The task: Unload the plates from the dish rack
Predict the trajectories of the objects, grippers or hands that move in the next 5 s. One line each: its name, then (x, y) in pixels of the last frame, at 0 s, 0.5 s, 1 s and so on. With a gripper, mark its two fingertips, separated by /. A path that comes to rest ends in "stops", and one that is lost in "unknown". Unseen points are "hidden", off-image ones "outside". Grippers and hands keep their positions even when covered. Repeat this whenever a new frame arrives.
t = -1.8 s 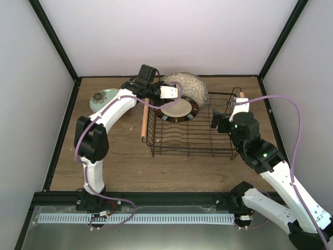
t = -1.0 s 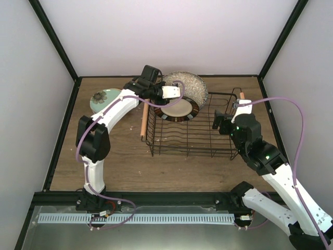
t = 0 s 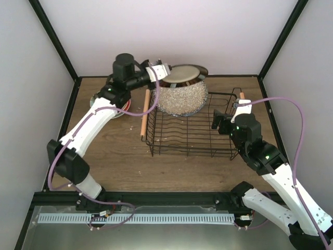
cream plate with dark striped rim: (183, 76) (118, 22) (99, 62) (109, 94) (110, 100) stops
robot's left gripper: (170, 67)/(170, 68) (99, 22)/(100, 23) (84, 81)/(85, 80) (95, 100)/(95, 99) (95, 107)/(97, 100) (89, 107)/(95, 92) (86, 110)/(93, 95) (92, 37)/(103, 32) (148, 49)/(154, 58) (164, 63)/(171, 77) (168, 68)/(171, 77)
robot's right gripper: (215, 110)/(238, 112) (213, 112)/(235, 113) (211, 112)/(233, 113) (210, 112)/(233, 112) (210, 112)/(232, 112) (205, 109)/(228, 107) (201, 107)/(223, 104) (202, 105)/(225, 103) (202, 106)/(224, 104) (205, 107)/(228, 106) (206, 107)/(229, 107)

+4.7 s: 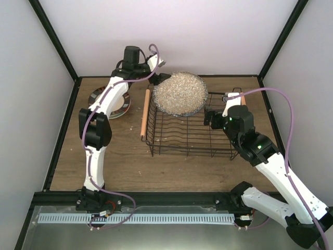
large speckled plate: (181, 94) (181, 94) (182, 95) (181, 91) (170, 70) (159, 50) (117, 56) (102, 92) (109, 120) (114, 136) (116, 142)
robot's left gripper: (164, 64)/(169, 76) (170, 71)/(173, 78) (172, 76)/(172, 77) (174, 75)/(174, 76) (176, 66)/(177, 66) (157, 44)/(158, 44) (66, 42)/(66, 42) (71, 101)/(71, 100) (83, 129)/(84, 128) (89, 141)/(90, 140) (91, 147)/(91, 146)
robot's right gripper: (205, 107)/(228, 106) (207, 107)/(230, 107) (208, 108)/(231, 108) (209, 109)/(232, 109) (211, 109)/(234, 110) (215, 110)/(237, 112) (210, 112)/(233, 113) (198, 110)/(219, 108) (193, 108)/(214, 103) (190, 108)/(211, 102) (189, 109)/(210, 103)

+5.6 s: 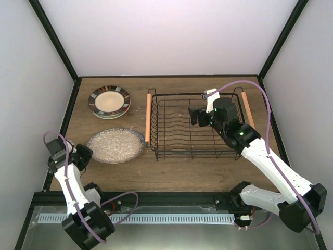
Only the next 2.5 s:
robot's left gripper: (91, 152)/(92, 151) (89, 156)/(91, 153) (89, 159)/(92, 152) (84, 148)/(88, 139) (75, 113)/(92, 105) (75, 106)/(94, 101)
robot's right gripper: (189, 109)/(210, 103) (190, 108)/(210, 103) (190, 108)/(210, 103) (189, 109)/(210, 103) (178, 103)/(196, 97) (172, 103)/(190, 97)

